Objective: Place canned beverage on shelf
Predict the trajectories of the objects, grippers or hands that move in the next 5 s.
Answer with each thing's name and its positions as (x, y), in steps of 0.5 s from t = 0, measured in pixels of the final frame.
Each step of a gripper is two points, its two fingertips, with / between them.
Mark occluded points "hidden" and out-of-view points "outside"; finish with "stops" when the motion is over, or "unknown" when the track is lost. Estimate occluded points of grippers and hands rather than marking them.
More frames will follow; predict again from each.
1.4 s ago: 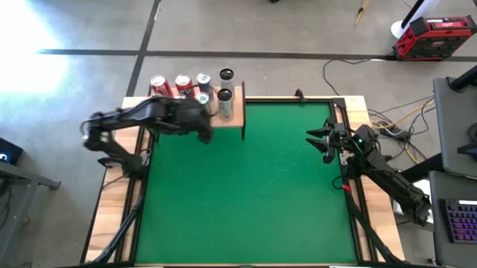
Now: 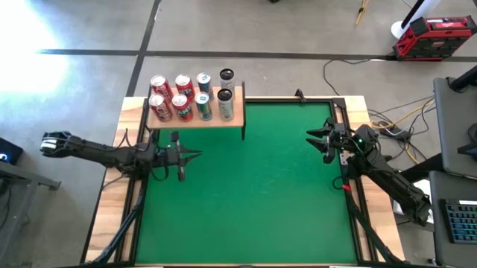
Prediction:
robot's left gripper: (203, 153)/(203, 153) (200, 153)/(200, 153) (191, 150)/(191, 150) (186, 144)/(186, 144) (187, 145)/(187, 145) (189, 146)/(189, 146) stops

